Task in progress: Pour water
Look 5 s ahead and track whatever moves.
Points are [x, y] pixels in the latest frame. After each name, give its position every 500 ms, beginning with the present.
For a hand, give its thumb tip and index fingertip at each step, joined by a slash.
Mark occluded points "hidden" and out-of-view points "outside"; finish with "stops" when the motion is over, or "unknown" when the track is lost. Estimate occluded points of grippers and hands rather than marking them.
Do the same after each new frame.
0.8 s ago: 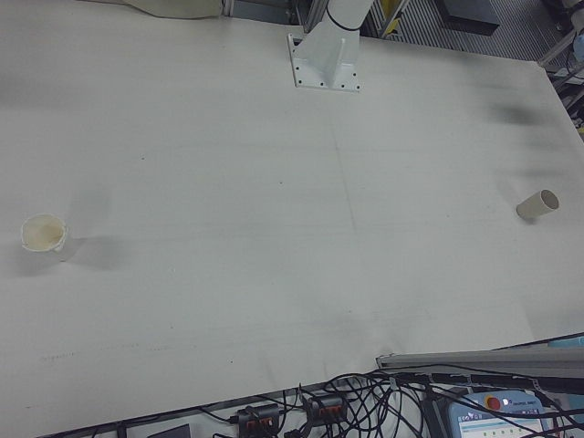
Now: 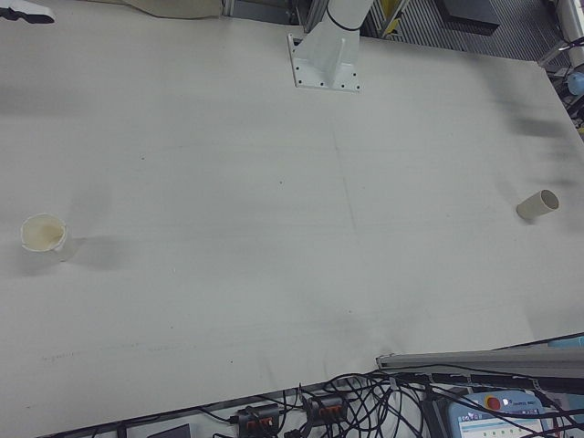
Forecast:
beige cylindrical cup: [537, 204] [537, 204] [537, 204] [537, 204] [537, 204] [538, 203] [540, 203] [546, 205] [552, 206] [556, 206] [559, 205]
left robot hand: [54, 17]/[0, 64] [77, 43]/[19, 93] [80, 50]/[23, 101] [82, 55]/[26, 106] [84, 60]/[28, 112] [80, 58]/[25, 113] [78, 56]/[22, 113] outside outside outside outside
right robot hand: outside outside outside outside [527, 174]/[549, 232] [528, 176]/[541, 221] [530, 182]/[537, 213] [531, 192]/[542, 214] [532, 202]/[547, 214] [537, 203]/[551, 213] [539, 203]/[553, 212]

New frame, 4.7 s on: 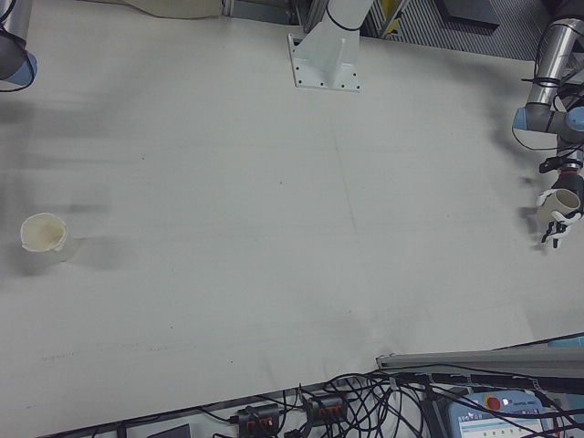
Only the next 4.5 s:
white paper cup: [47, 237] [47, 237] [47, 237] [47, 237] [104, 187] [163, 134] [221, 90] [276, 98] [331, 105] [380, 111]
beige cylindrical cup: [558, 205] [559, 205] [561, 205] [562, 204] [547, 201] [531, 197] [510, 191] [461, 177] [411, 162] [367, 149]
left robot hand: outside outside outside [78, 214]/[55, 264] [126, 164]/[115, 217] [175, 111]/[177, 169] [225, 67]/[239, 127] [280, 75]/[302, 122] [335, 82]/[365, 116] [383, 89]/[422, 111]
right robot hand: [538, 203]/[552, 213] [540, 203]/[554, 212] [541, 203]/[556, 212] [542, 203]/[557, 212] [526, 198]/[541, 208] [510, 192]/[523, 203] [490, 185]/[501, 198] [445, 168]/[451, 183] [400, 150]/[402, 169] [360, 134]/[358, 156]

